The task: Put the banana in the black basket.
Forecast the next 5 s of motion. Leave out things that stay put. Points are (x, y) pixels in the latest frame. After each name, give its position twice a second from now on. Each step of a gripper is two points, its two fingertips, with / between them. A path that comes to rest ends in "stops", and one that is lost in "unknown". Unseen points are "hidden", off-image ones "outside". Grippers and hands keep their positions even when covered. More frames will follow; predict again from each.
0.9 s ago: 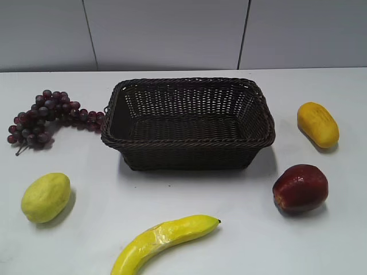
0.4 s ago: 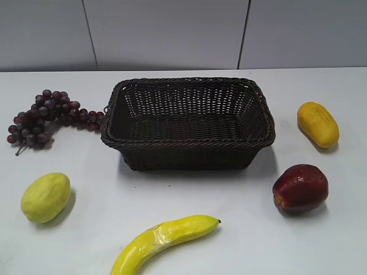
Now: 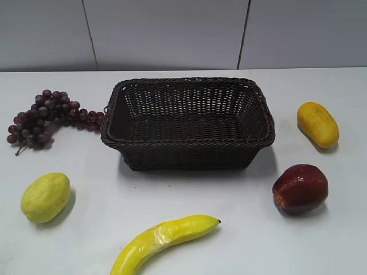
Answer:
yellow banana: (161, 239) (161, 239) (161, 239) (161, 239) (161, 239) (161, 239) (159, 240) (156, 244) (142, 244) (175, 144) (192, 85)
robot's left gripper: outside outside outside outside (85, 144)/(94, 173) (116, 216)/(126, 243) (126, 245)/(140, 269) (125, 259)/outside (112, 252)/(119, 271) (149, 146)/(155, 163) (173, 73)/(175, 92)

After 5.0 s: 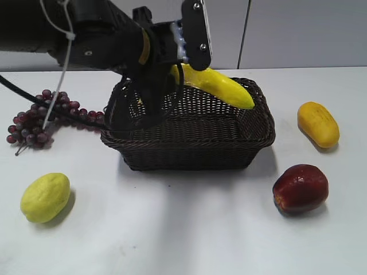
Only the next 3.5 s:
yellow banana: (192, 85) (185, 99) (190, 121) (193, 133) stops
robot's left gripper: (173, 73)/(175, 92) (168, 73)/(170, 106) (152, 50)/(161, 85) (24, 48)/(50, 69) outside outside outside outside

